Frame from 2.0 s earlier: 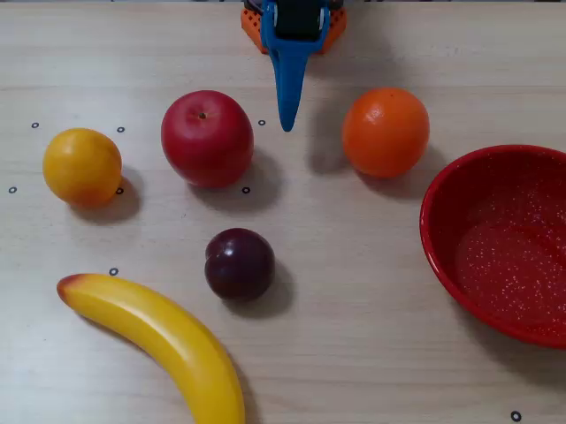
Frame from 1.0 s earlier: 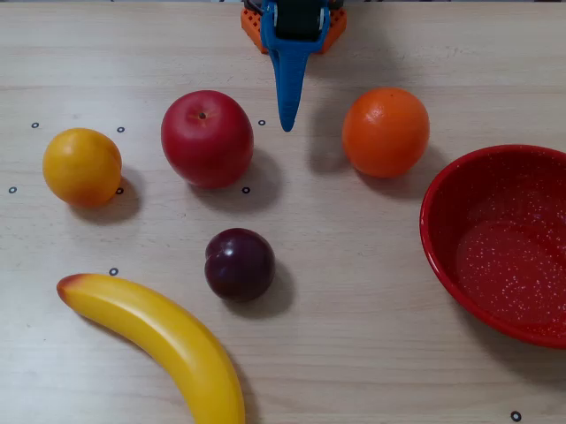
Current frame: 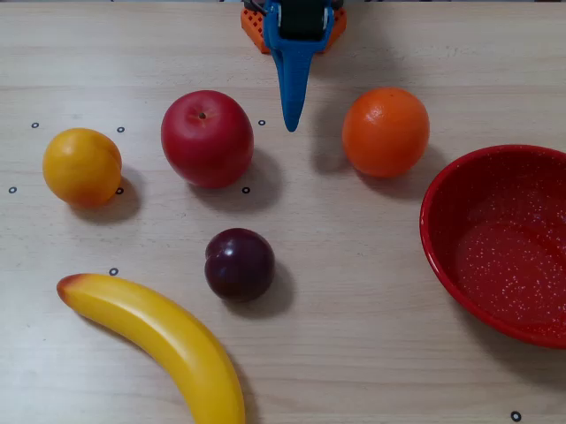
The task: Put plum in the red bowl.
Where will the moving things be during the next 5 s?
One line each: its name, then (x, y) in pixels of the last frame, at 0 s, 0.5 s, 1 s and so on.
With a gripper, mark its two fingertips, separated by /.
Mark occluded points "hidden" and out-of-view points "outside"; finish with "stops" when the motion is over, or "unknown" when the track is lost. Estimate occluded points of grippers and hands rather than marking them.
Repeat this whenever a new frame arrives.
blue robot gripper: (291, 129)/(292, 130) (291, 129)/(292, 130) (290, 129)/(292, 130) (282, 117)/(283, 118) (276, 110)/(278, 110) (272, 104)/(274, 105) (263, 115)/(264, 117) (246, 149)/(246, 155) (232, 179)/(233, 193) (232, 192)/(238, 230) (234, 203)/(246, 258)

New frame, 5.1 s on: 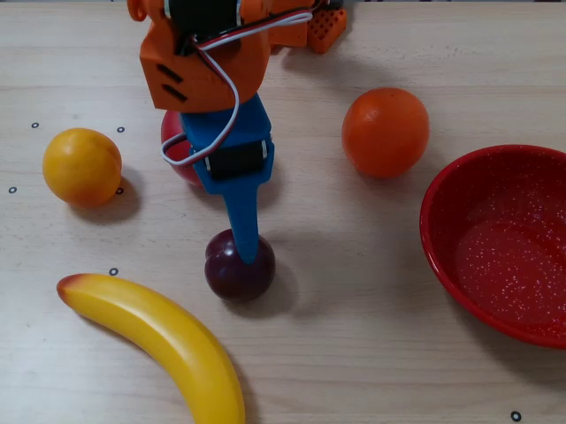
dark purple plum: (240, 264) (240, 264) (240, 264) (243, 269) (248, 276) (247, 278) (246, 278) (246, 278) (246, 274) (245, 249) (266, 219)
blue robot gripper: (235, 204)/(249, 261) (236, 222)/(252, 286) (235, 239)/(251, 307) (239, 254)/(259, 322) (247, 261)/(274, 330) (247, 264)/(271, 332) (246, 265)/(269, 329) (245, 266)/(270, 329) (244, 263)/(271, 323) (241, 242)/(271, 297) (257, 219)/(296, 266)

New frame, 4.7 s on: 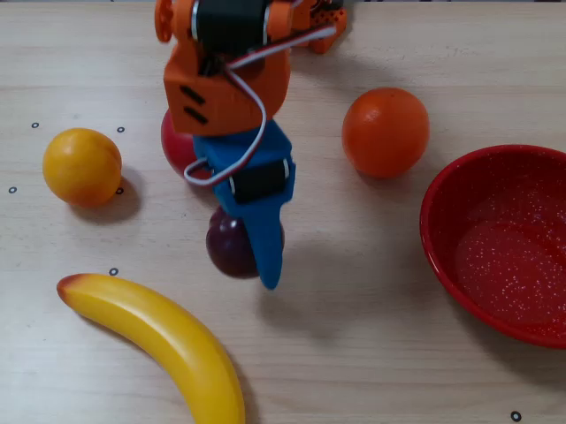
dark purple plum: (245, 238) (280, 205) (342, 181) (444, 171) (546, 161) (555, 197) (545, 240) (548, 262) stops
blue robot gripper: (241, 233)/(271, 287) (268, 209)/(313, 252) (325, 191)/(374, 222) (427, 181)/(461, 201) (530, 171)/(549, 180) (528, 200)/(564, 213) (505, 232)/(564, 250) (500, 232)/(564, 244) (504, 212)/(564, 221) (500, 174)/(516, 175) (404, 135)/(410, 136)

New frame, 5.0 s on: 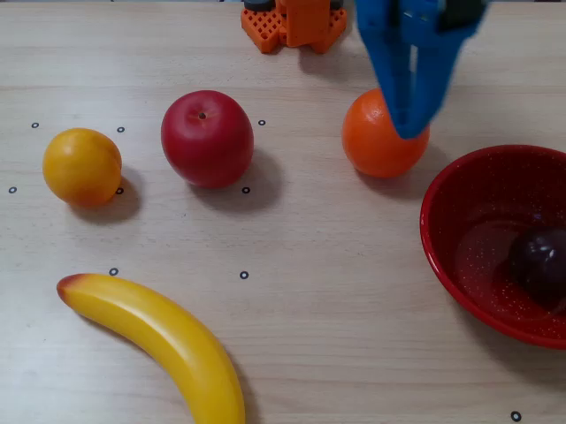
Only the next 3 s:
blue robot gripper: (404, 135)/(410, 136) (326, 108)/(329, 108) (310, 120)/(312, 120) (297, 129)/(298, 130) stops

